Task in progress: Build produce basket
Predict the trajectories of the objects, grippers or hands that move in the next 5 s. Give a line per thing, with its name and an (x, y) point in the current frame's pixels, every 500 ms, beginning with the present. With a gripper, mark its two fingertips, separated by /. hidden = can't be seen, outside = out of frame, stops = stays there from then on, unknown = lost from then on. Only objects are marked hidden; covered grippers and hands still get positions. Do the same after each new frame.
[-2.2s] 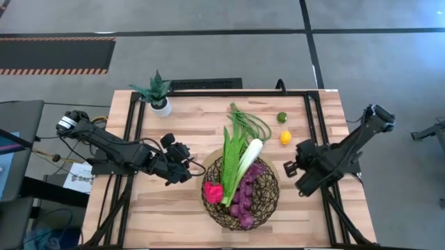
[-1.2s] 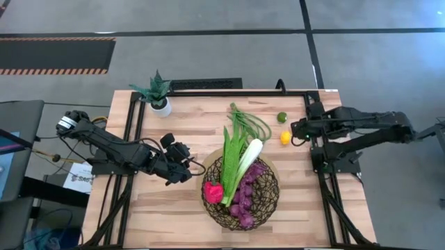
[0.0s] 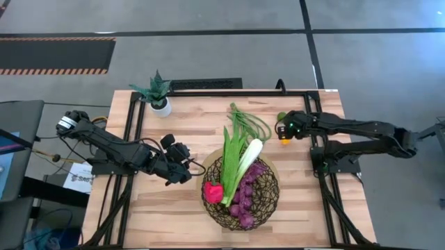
yellow lemon: (285, 138) (284, 136) (282, 135) (283, 133) (284, 131) (281, 135) (261, 160) (268, 176) (261, 190) (254, 203) (252, 208)
robot's right gripper: (283, 133)/(291, 133) (283, 135)/(291, 134) (276, 134)/(285, 133) (280, 135)/(284, 135) (281, 135)/(283, 134) (275, 127)/(277, 126) (260, 160)/(261, 157) (266, 180)/(268, 178) (261, 187)/(263, 185) (256, 193)/(262, 183) (277, 156)/(286, 148)

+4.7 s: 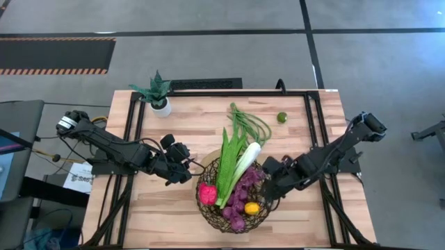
robot's right gripper: (262, 184)/(269, 175) (282, 139)/(292, 132) (284, 115)/(294, 112) (280, 119)/(289, 117) (276, 120)/(284, 119) (275, 118)/(283, 116) (275, 109)/(283, 106) (276, 108)/(285, 106) (276, 111)/(285, 108) (274, 110)/(283, 109) (276, 109)/(281, 108)

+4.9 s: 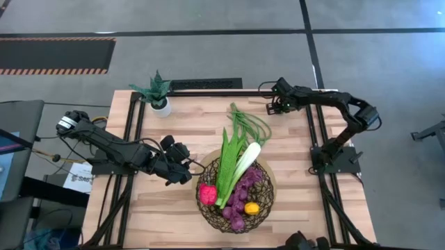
green lime: hidden hidden hidden hidden hidden (261, 199) (258, 205) (256, 197) (255, 189) stops
robot's right gripper: (275, 109)/(282, 108) (277, 115)/(279, 114) (281, 112)/(282, 111) (270, 139)/(270, 138) (258, 181)/(258, 180) (261, 202)/(261, 201) (261, 208)/(261, 207) (260, 199)/(261, 198) (256, 189)/(258, 186) (255, 193)/(260, 183) (246, 192)/(249, 180)

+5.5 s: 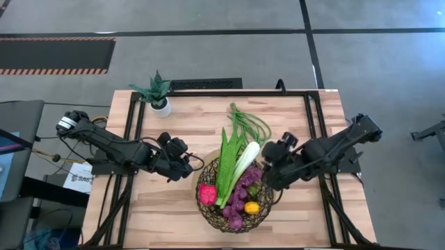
robot's left gripper: (187, 146)/(192, 153) (186, 139)/(192, 145) (202, 124)/(206, 129) (212, 113)/(216, 117) (231, 111)/(235, 117) (225, 109)/(229, 115) (221, 115)/(220, 122) (217, 117)/(215, 124) (232, 101)/(229, 108) (233, 96)/(237, 101) (236, 104)/(238, 106)
robot's right gripper: (262, 162)/(268, 149) (277, 137)/(285, 126) (296, 119)/(304, 109) (296, 119)/(304, 108) (297, 120)/(304, 110) (297, 124)/(304, 113) (297, 127)/(303, 117) (295, 120)/(302, 113) (293, 116)/(301, 111) stops

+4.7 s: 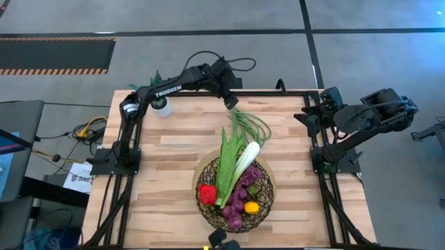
robot's left gripper: (232, 95)/(236, 100) (238, 104)/(240, 107) (232, 103)/(233, 106) (198, 95)/(199, 99) (175, 100)/(177, 103) (173, 101)/(174, 105) (175, 102)/(176, 106) (177, 103)/(178, 107) stops
robot's right gripper: (292, 117)/(300, 111) (290, 118)/(298, 112) (279, 112)/(290, 105) (249, 93)/(257, 88) (235, 102)/(244, 99) (231, 112)/(240, 109) (227, 114)/(237, 111) (230, 116)/(239, 113) (233, 116)/(233, 116) (227, 122)/(231, 121) (222, 117)/(230, 114)

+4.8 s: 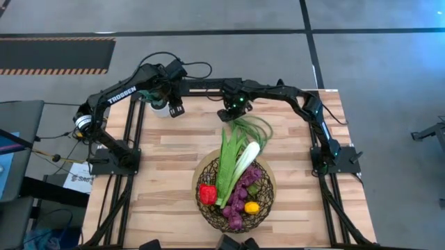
bunch of long green beans: (248, 130) (248, 129) (248, 130) (250, 130) (249, 131) (248, 131) (247, 132) (249, 104) (251, 98) (254, 124) (256, 150)
robot's right gripper: (224, 122)/(232, 119) (225, 114)/(233, 110) (226, 121)/(235, 116) (229, 122)/(237, 118) (224, 122)/(230, 119) (225, 122)/(229, 120) (230, 121)/(230, 121) (236, 90)/(236, 90) (268, 58)/(268, 58) (287, 72)/(287, 72) (261, 137)/(261, 137)

